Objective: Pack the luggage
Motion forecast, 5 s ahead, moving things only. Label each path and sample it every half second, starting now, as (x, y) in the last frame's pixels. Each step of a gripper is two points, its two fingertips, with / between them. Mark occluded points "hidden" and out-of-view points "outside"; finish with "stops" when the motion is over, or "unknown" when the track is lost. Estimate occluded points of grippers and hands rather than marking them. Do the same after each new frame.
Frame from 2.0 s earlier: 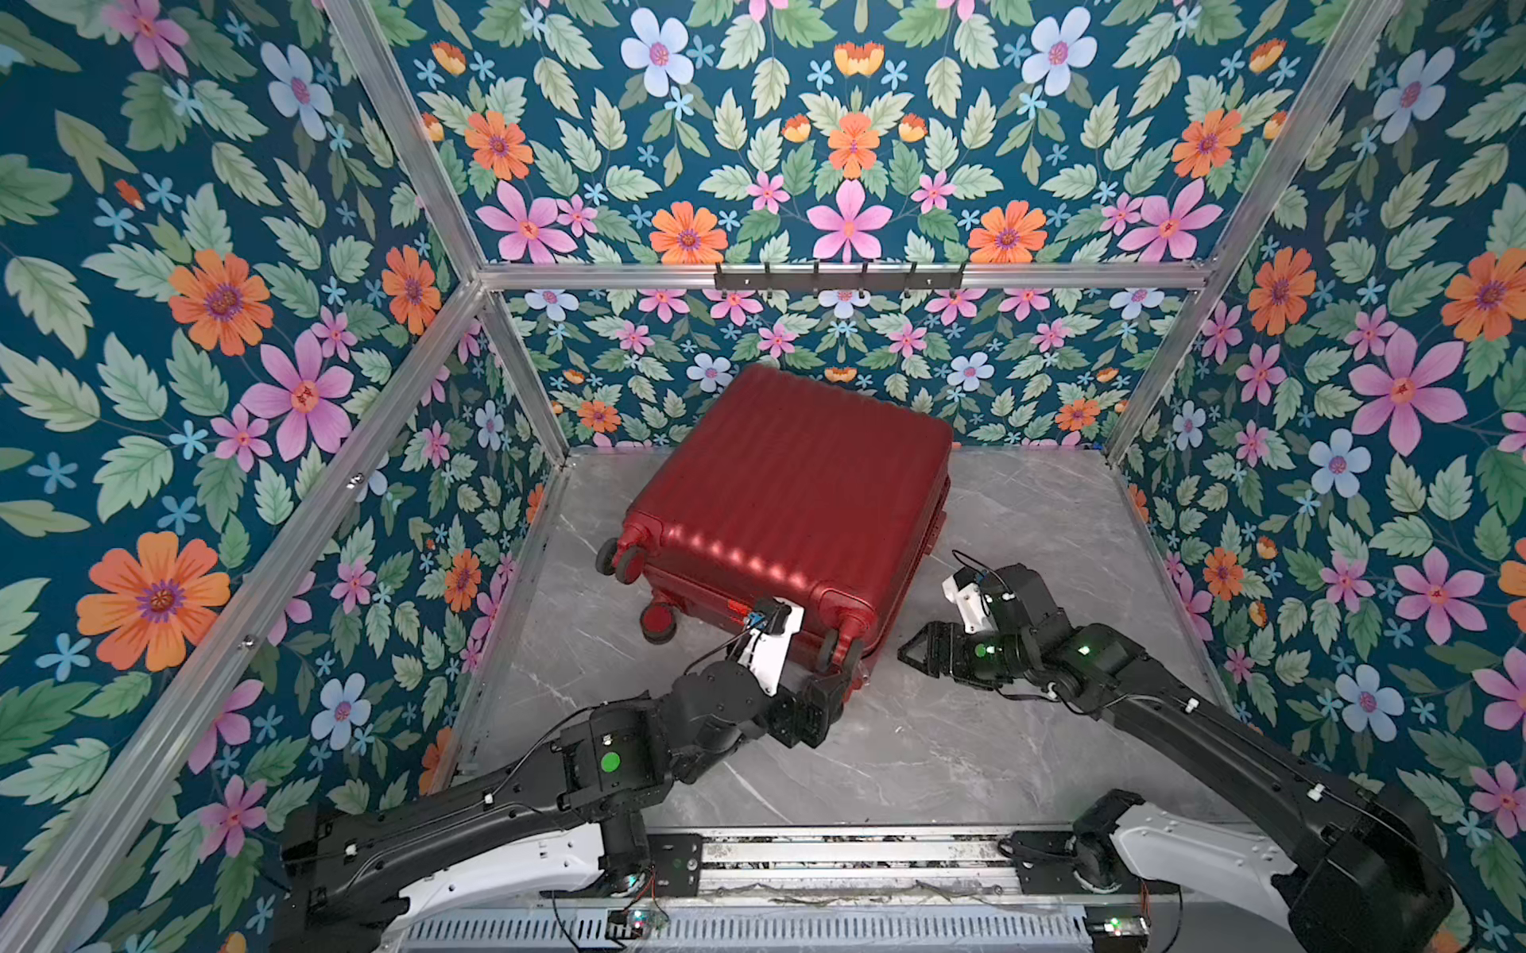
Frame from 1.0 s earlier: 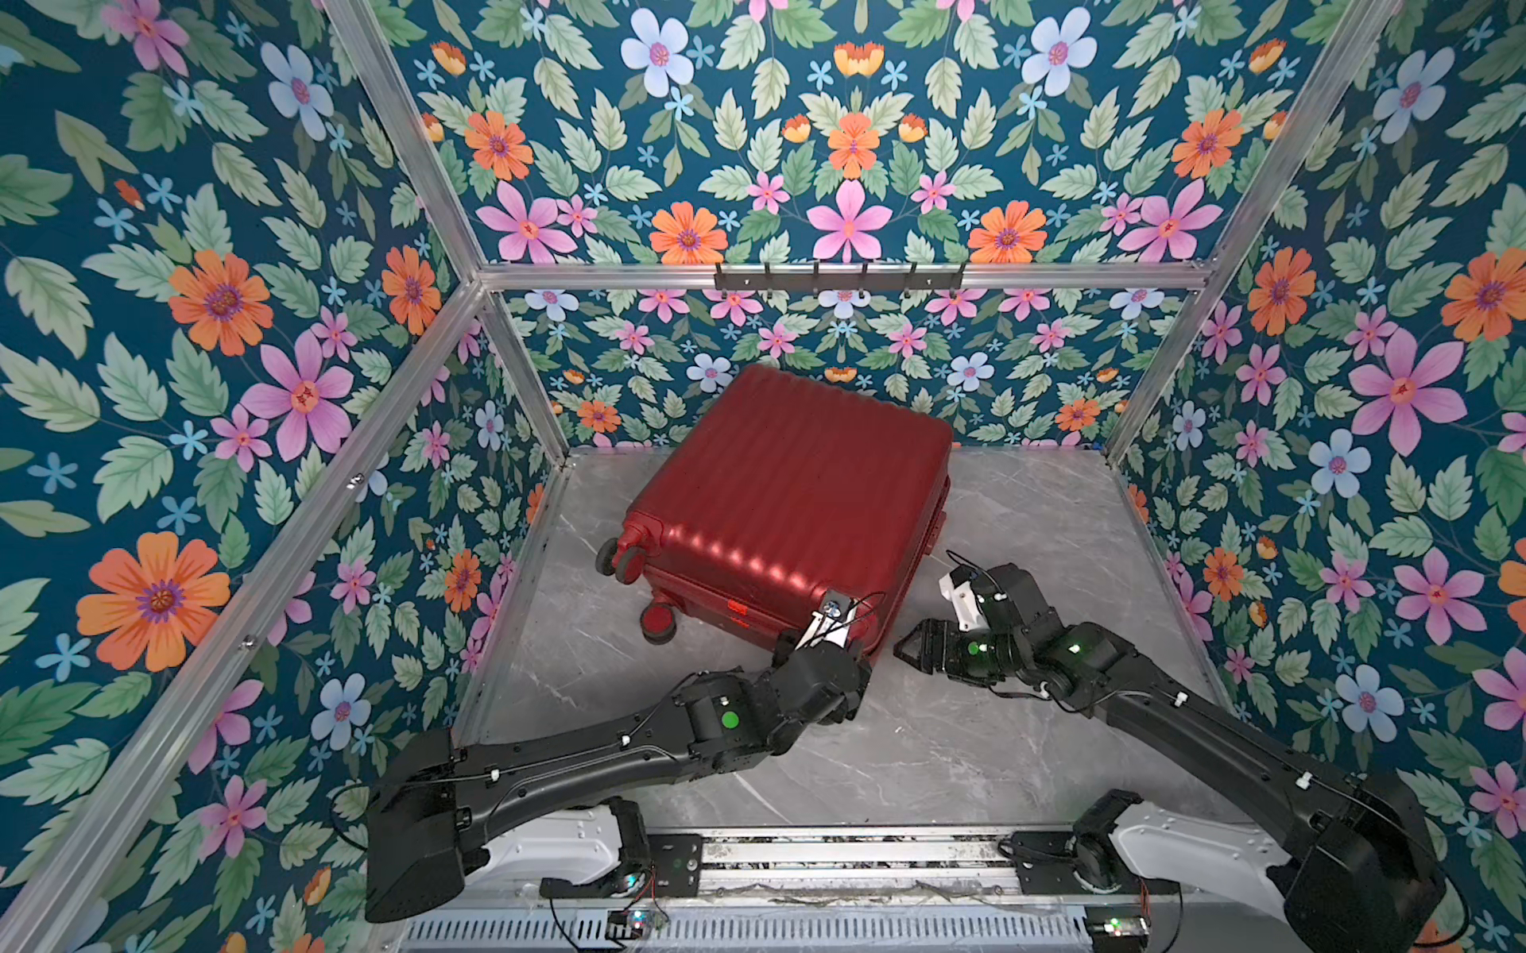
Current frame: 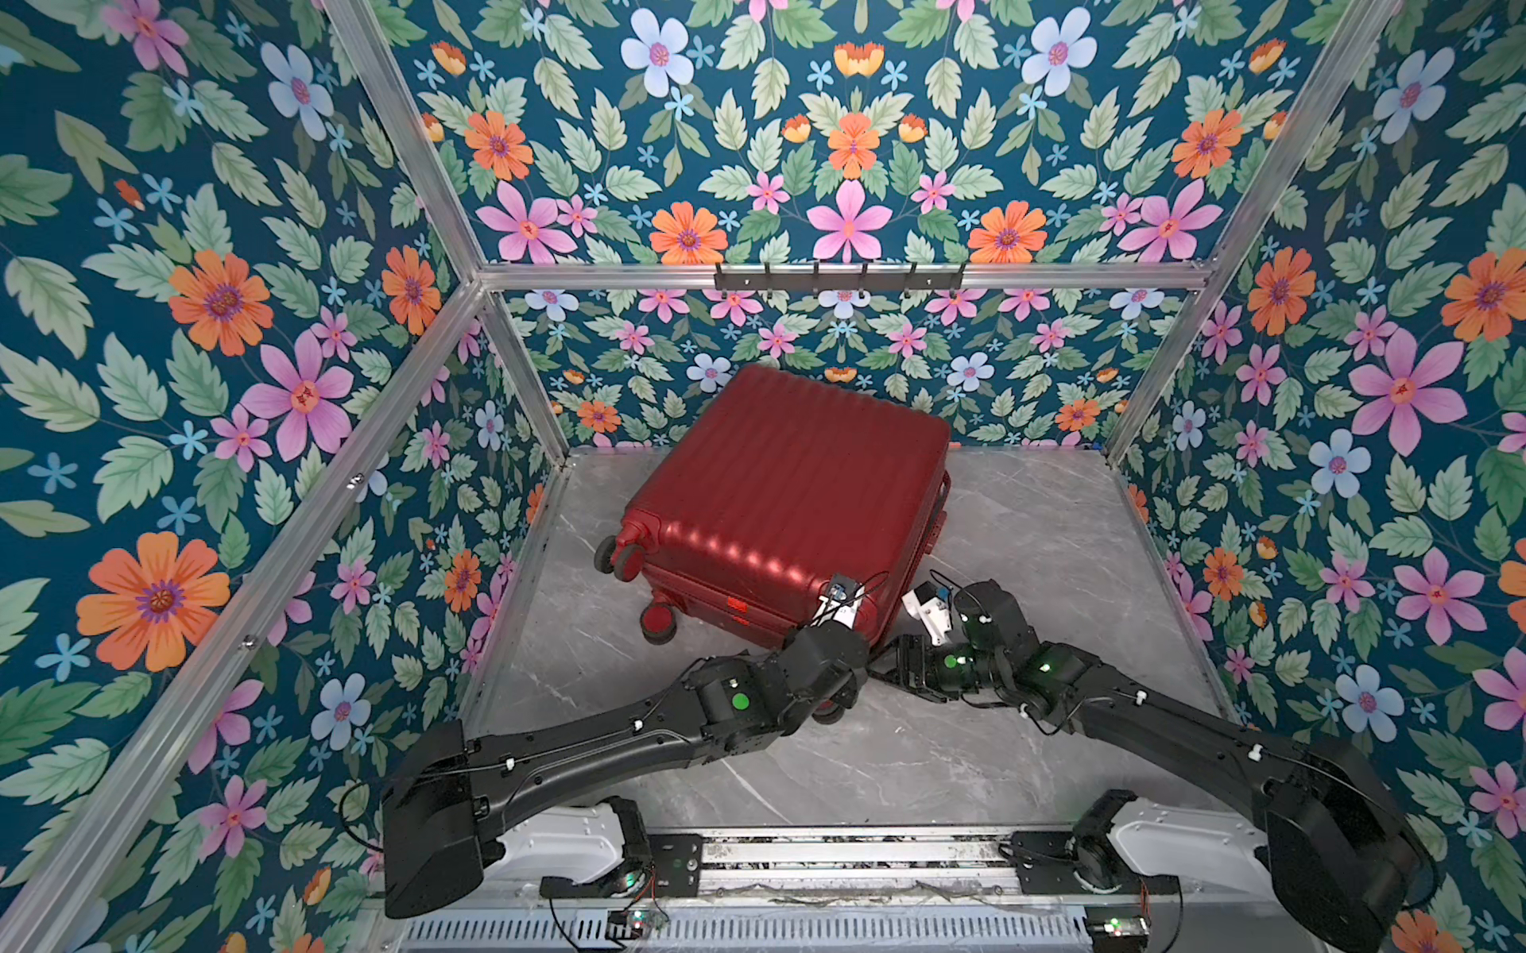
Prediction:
robot's right gripper: (861, 670)/(883, 679) (852, 673)/(869, 679) (854, 653)/(868, 657) (836, 655)/(847, 658) (832, 650)/(839, 653) (836, 647)/(839, 648) (848, 644)/(849, 645) (855, 647)/(856, 647) (897, 648)/(898, 648) (882, 650)/(898, 651) (860, 638)/(877, 638)

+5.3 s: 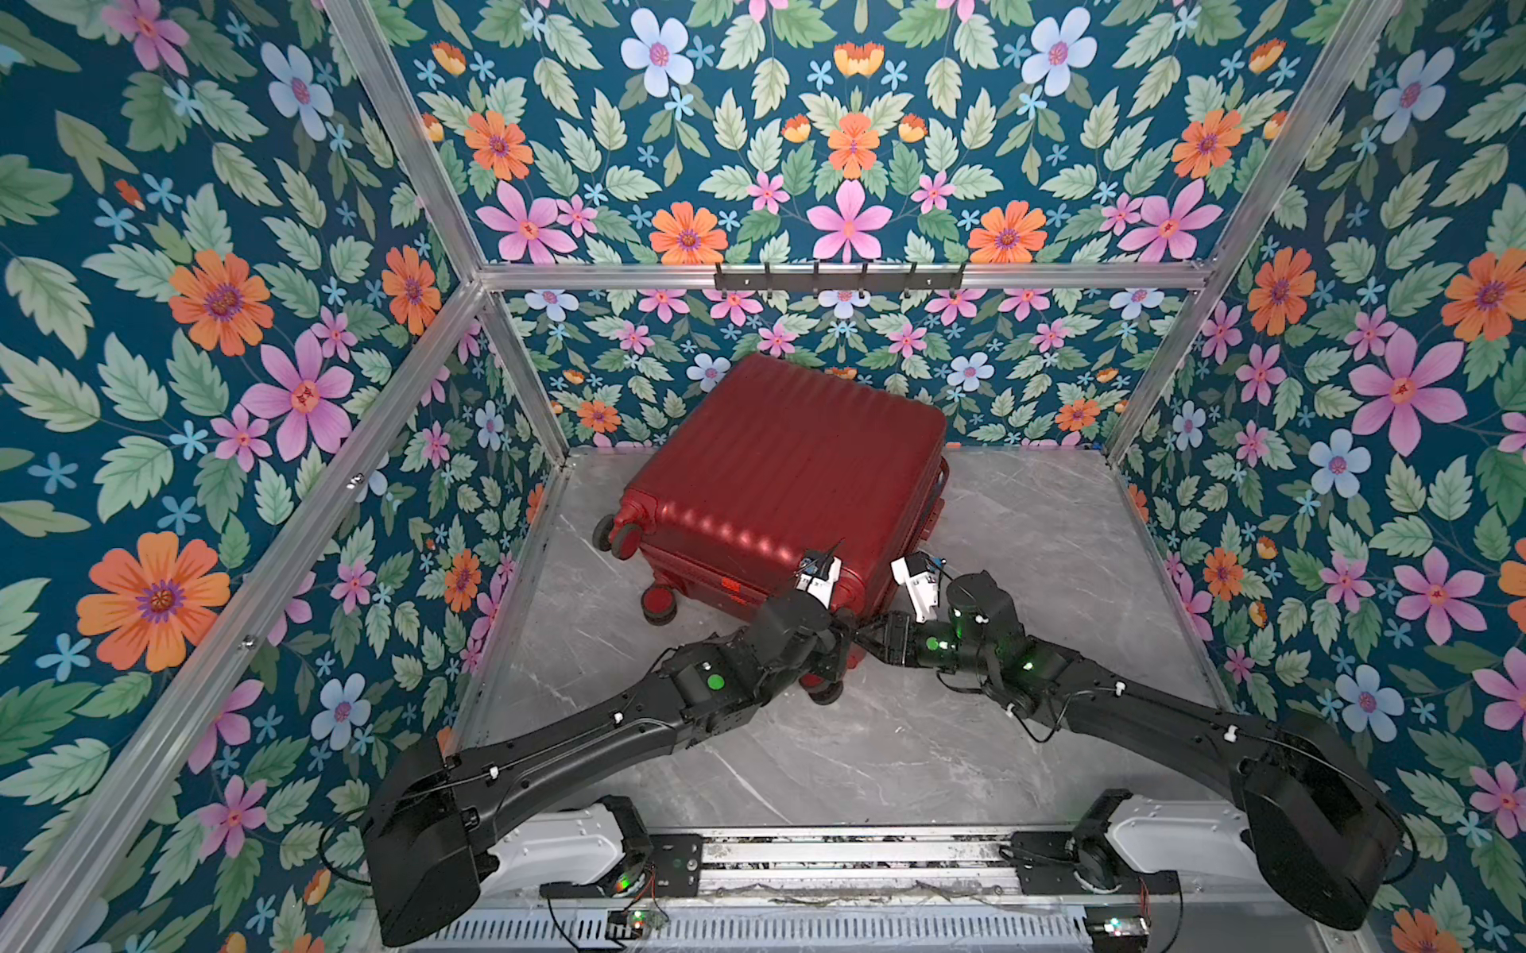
red hard-shell suitcase: (782, 503) (782, 503) (784, 502) (795, 497) (808, 491) stops
robot's left gripper: (828, 612)/(857, 622) (829, 608)/(858, 618) (832, 607)/(861, 617) (870, 594)/(898, 602) (891, 588)/(920, 596) stops
robot's right gripper: (847, 632)/(858, 633) (836, 643)/(842, 644) (859, 648)/(892, 646) (901, 661)/(939, 651) (882, 641)/(911, 627) (868, 624)/(883, 617) (862, 615)/(873, 611) (871, 632)/(886, 632) (868, 625)/(880, 623) (870, 618)/(875, 617) (872, 612)/(874, 612)

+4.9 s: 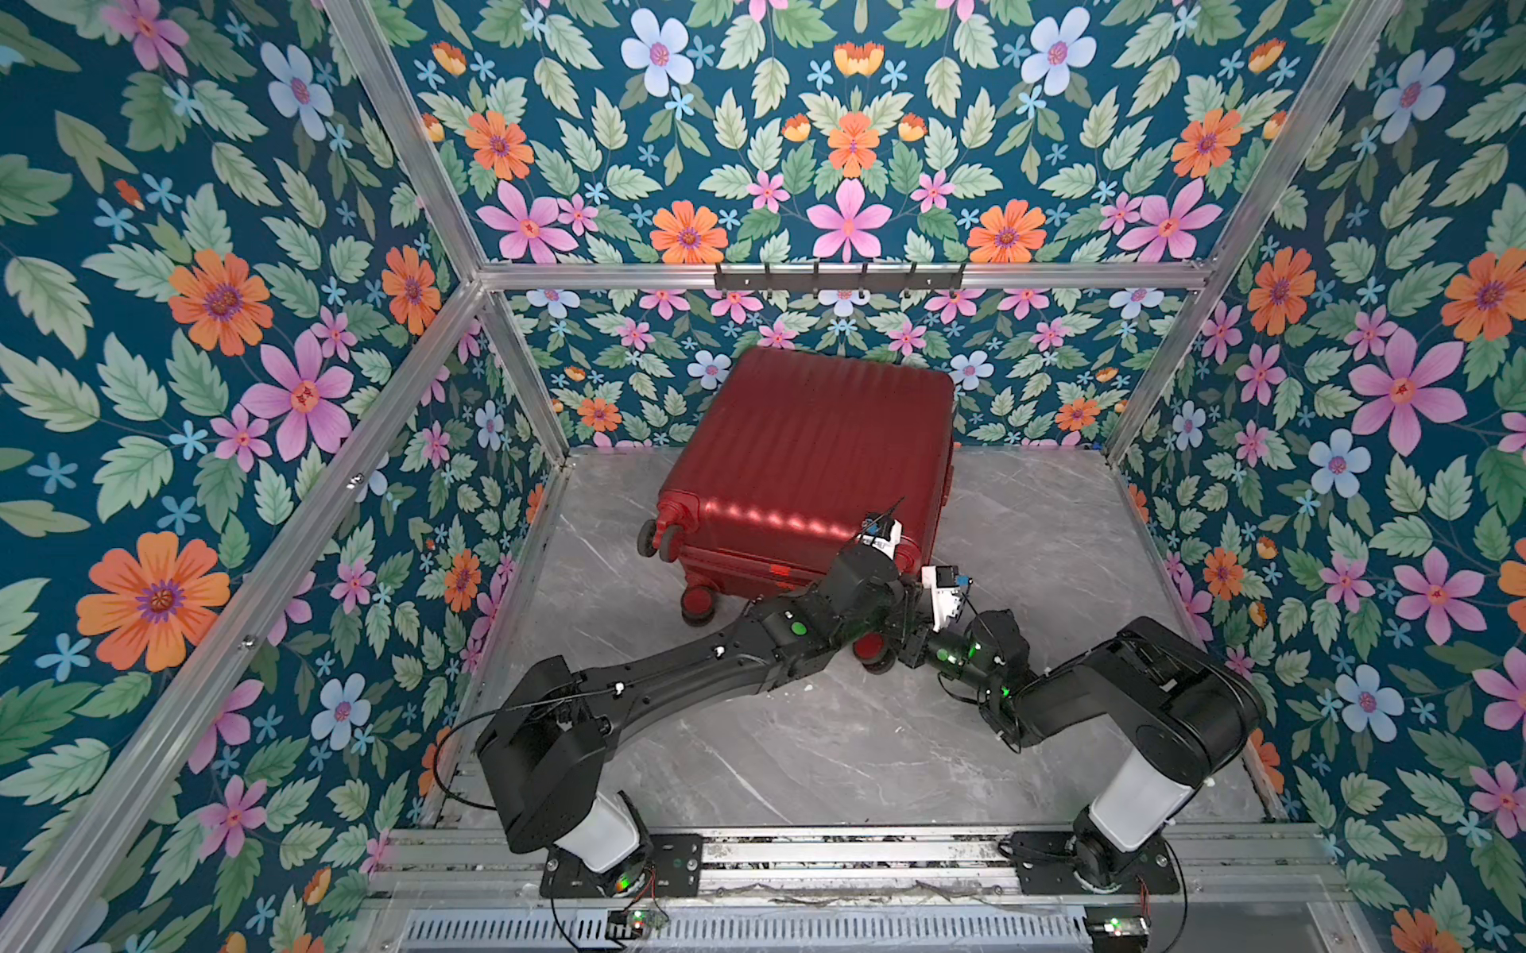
robot's left gripper: (895, 582)/(924, 590) (895, 580)/(924, 588) (891, 582)/(920, 590) (879, 586)/(908, 594) (872, 587)/(901, 596) (854, 594)/(883, 604) stops
robot's right gripper: (871, 613)/(875, 613) (870, 608)/(871, 608) (883, 614)/(883, 614) (882, 619)/(883, 619) (898, 622)/(898, 622) (928, 610)/(928, 610) (930, 603)/(933, 604) (880, 643)/(908, 637) (862, 630)/(892, 623) stops

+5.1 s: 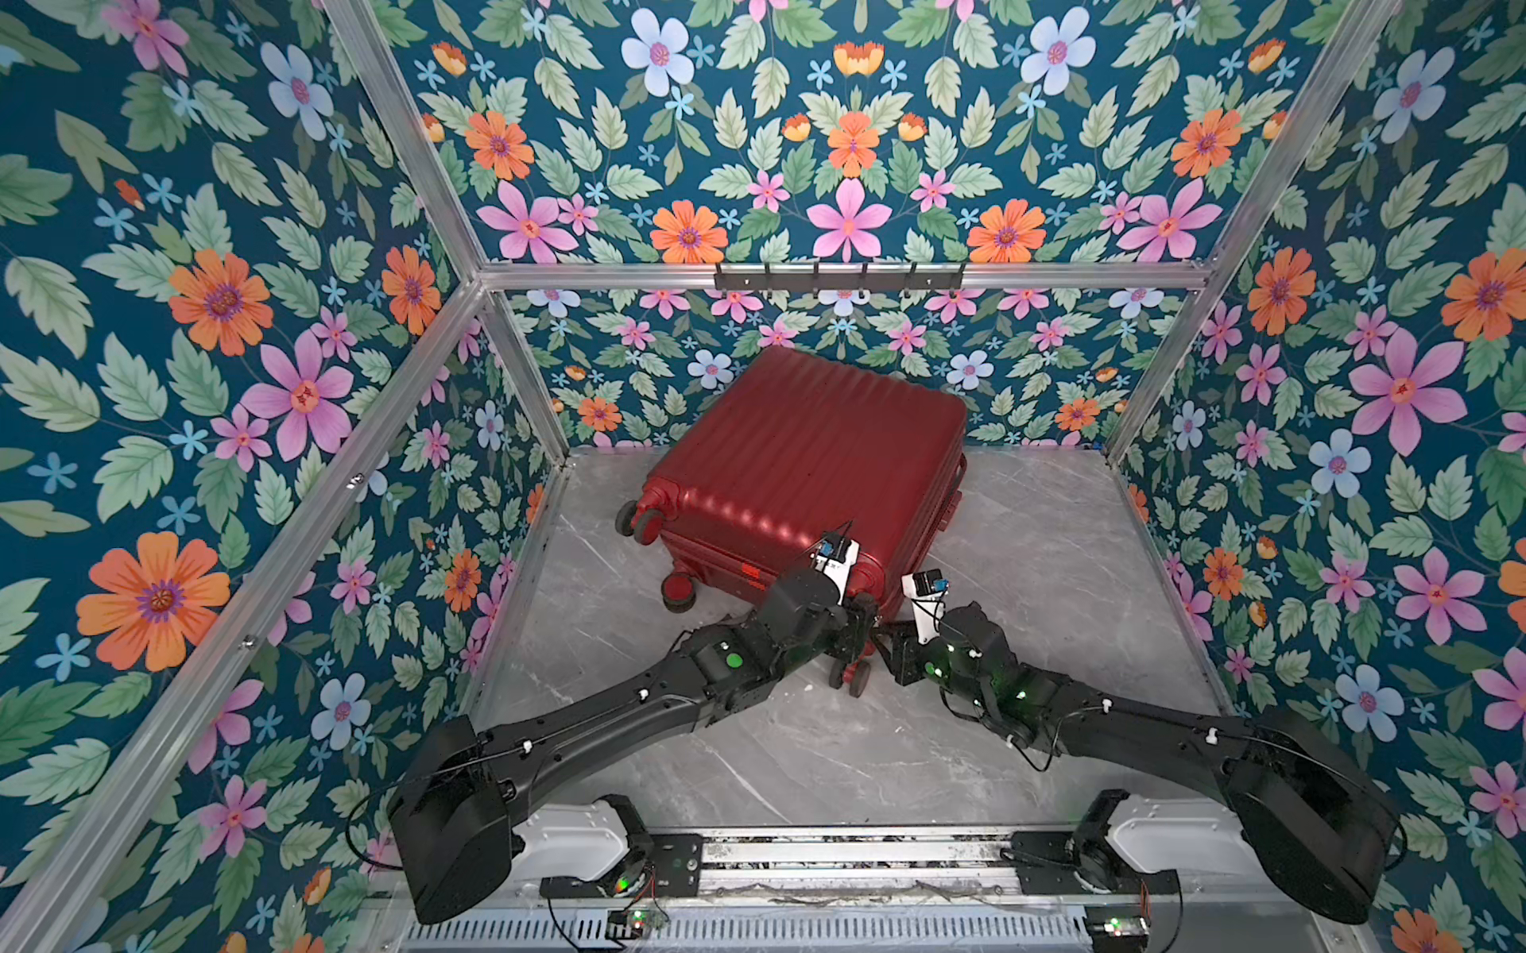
robot's right gripper: (870, 632)/(887, 627) (871, 636)/(883, 632) (867, 636)/(876, 634) (858, 639)/(867, 639) (857, 634)/(861, 635) (861, 627)/(864, 628) (855, 624)/(859, 626) (851, 622)/(854, 623) (861, 617)/(863, 618) (886, 615)/(891, 618) (883, 627)/(906, 624)

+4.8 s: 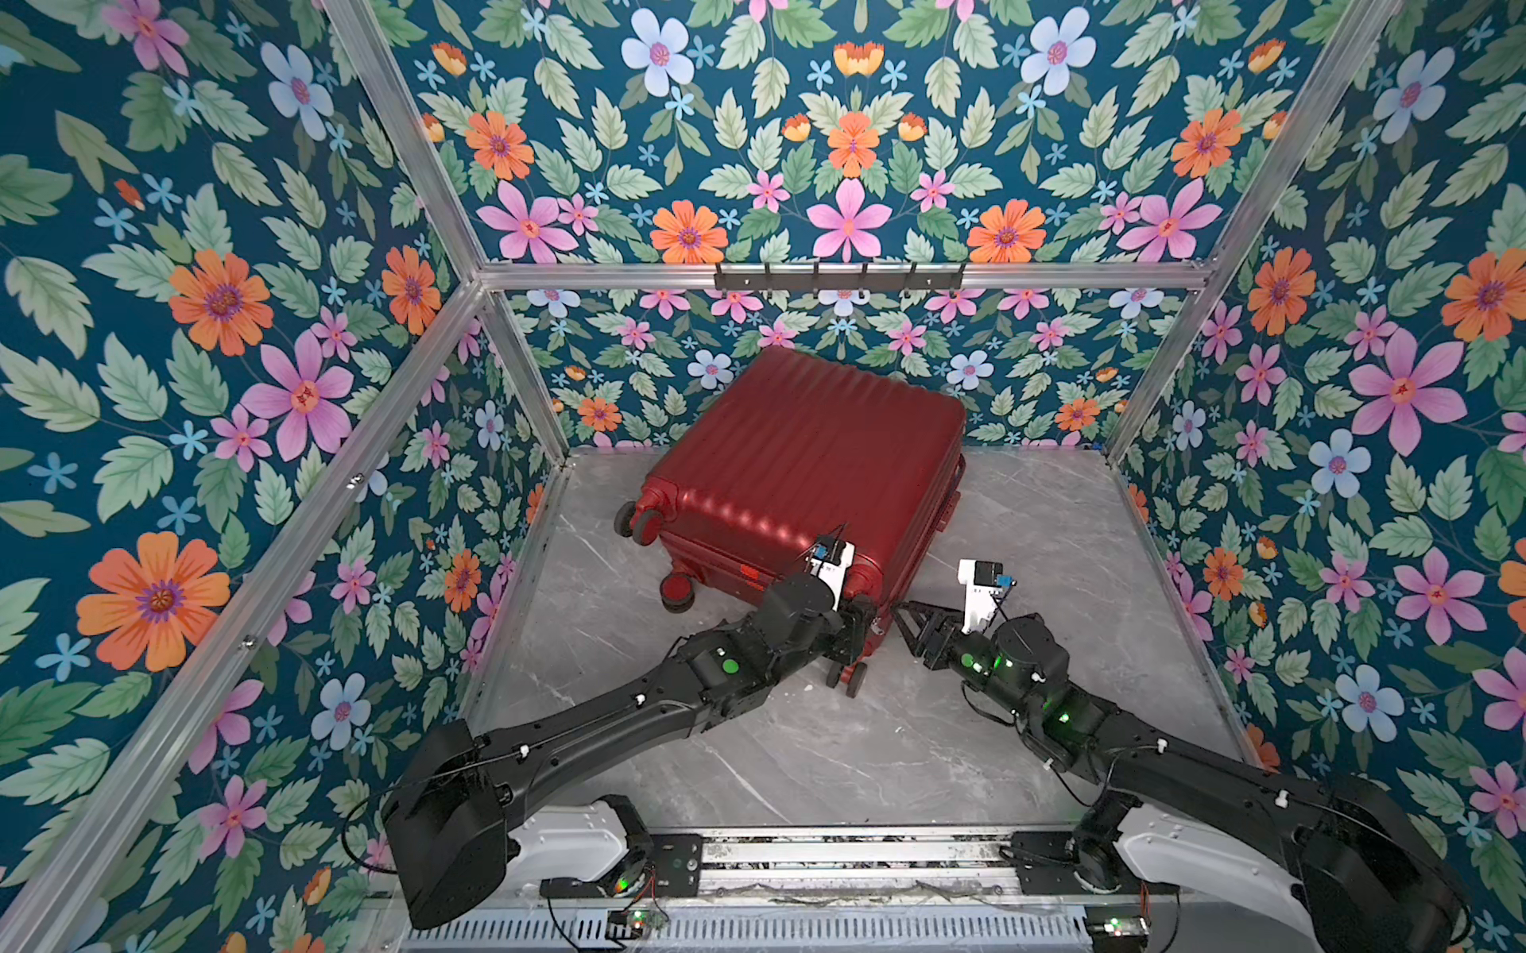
robot's right gripper: (892, 605)/(909, 606) (870, 635)/(901, 628) (863, 622)/(890, 617) (895, 621)/(912, 619) (887, 626)/(913, 620) (862, 635)/(892, 625) (871, 629)/(882, 625) (881, 628)/(882, 628) (908, 615)/(920, 614) (875, 636)/(899, 635) (855, 632)/(871, 637)

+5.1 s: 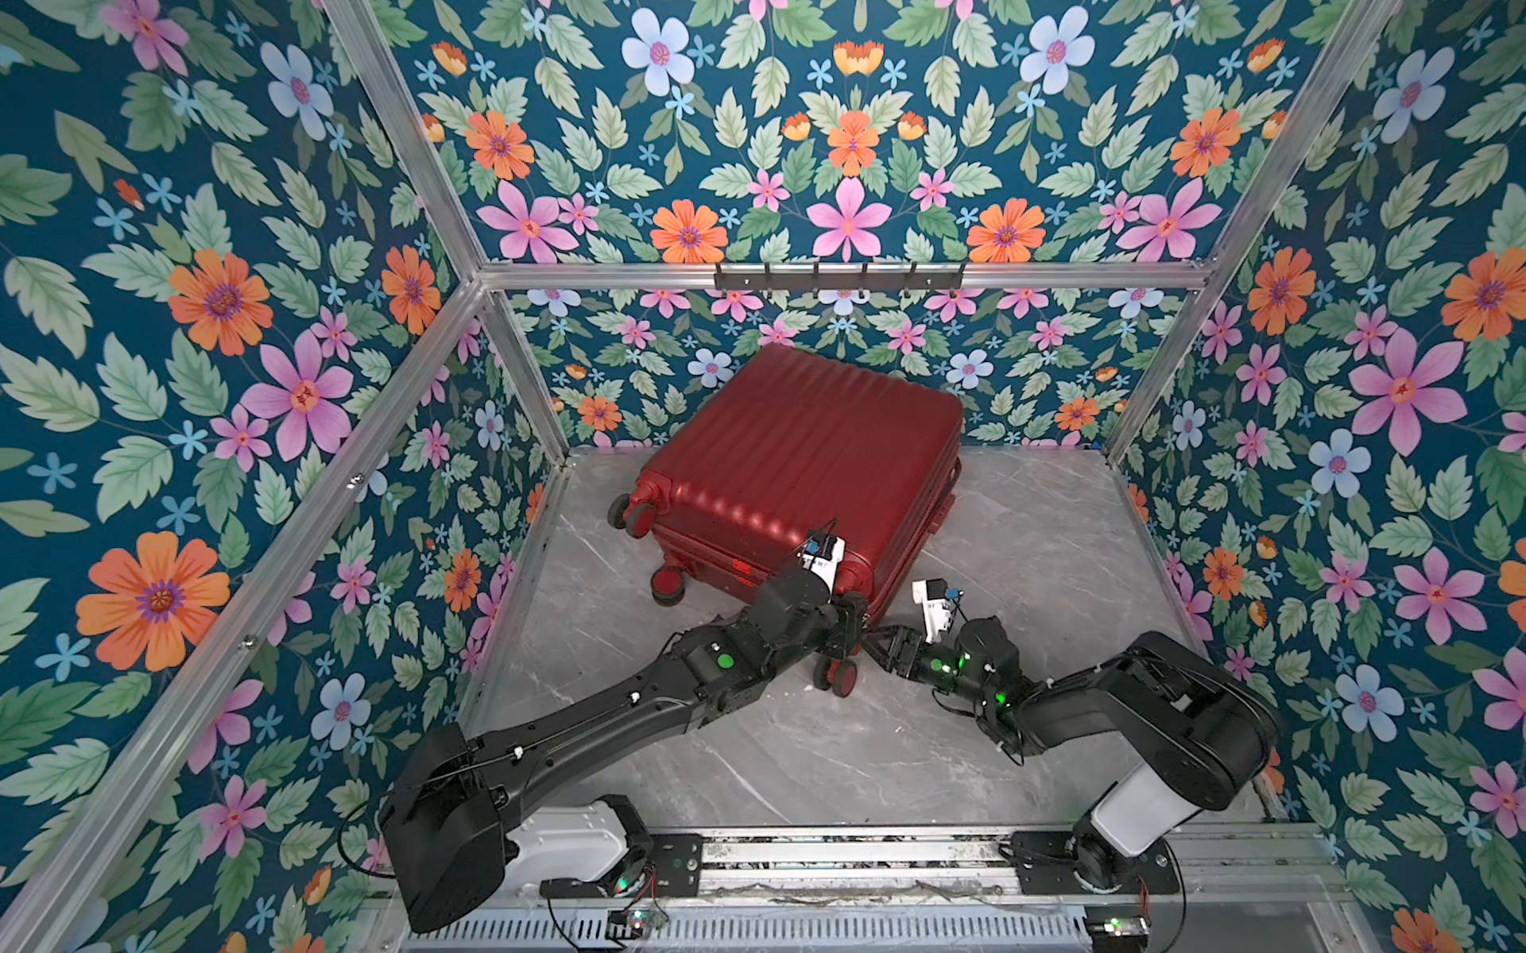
robot's left gripper: (841, 597)/(869, 605) (838, 595)/(866, 604) (830, 596)/(858, 605) (813, 595)/(840, 603) (812, 594)/(839, 601) (798, 601)/(824, 608) stops
robot's right gripper: (854, 633)/(868, 638) (852, 635)/(863, 640) (842, 636)/(848, 637) (819, 635)/(825, 637) (821, 635)/(826, 638) (810, 640)/(815, 643) (813, 636)/(817, 637) (817, 632)/(819, 633) (822, 626)/(823, 626) (840, 625)/(841, 625) (855, 621)/(855, 621)

